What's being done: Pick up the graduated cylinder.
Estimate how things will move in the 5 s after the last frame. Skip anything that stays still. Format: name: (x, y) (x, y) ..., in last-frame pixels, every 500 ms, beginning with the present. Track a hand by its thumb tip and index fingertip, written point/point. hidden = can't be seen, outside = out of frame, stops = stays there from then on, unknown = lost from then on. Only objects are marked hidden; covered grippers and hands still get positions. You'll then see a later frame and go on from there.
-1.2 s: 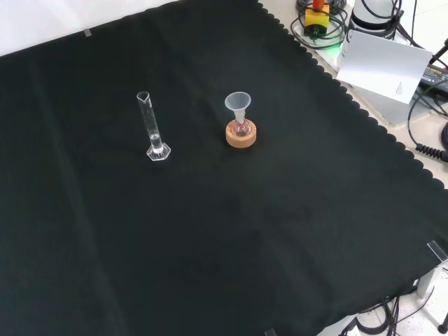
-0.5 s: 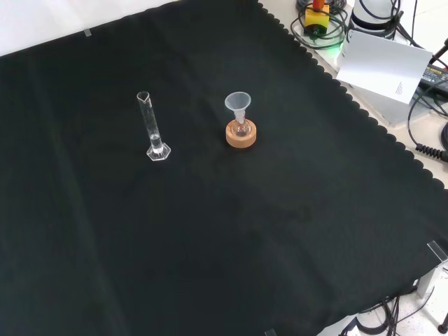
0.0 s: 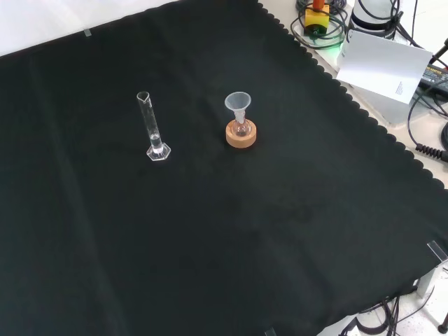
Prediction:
five-fingered robot hand: outside outside outside (175, 67)/(129, 59) (162, 93)/(116, 87) (162, 101)/(117, 96) (169, 110)/(124, 108) (169, 115)/(125, 113) (167, 118)/(125, 117) (167, 122)/(127, 122) (165, 123)/(128, 123)

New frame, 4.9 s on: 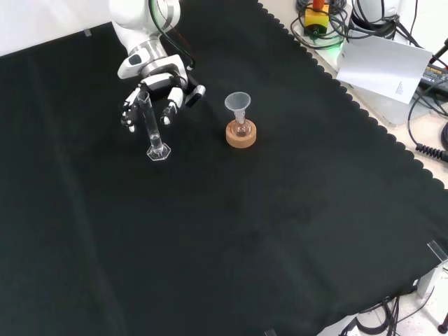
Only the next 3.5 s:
clear graduated cylinder: (152, 127) (152, 127) (152, 127) (152, 127) (152, 126) (152, 124) (151, 113) (157, 99)
five-fingered robot hand: (165, 123)/(128, 123) (164, 123)/(130, 123) (163, 124)/(130, 123) (161, 125)/(135, 125) (158, 127)/(139, 127) (158, 127)/(142, 127) (157, 120)/(143, 119) (163, 109)/(148, 108)

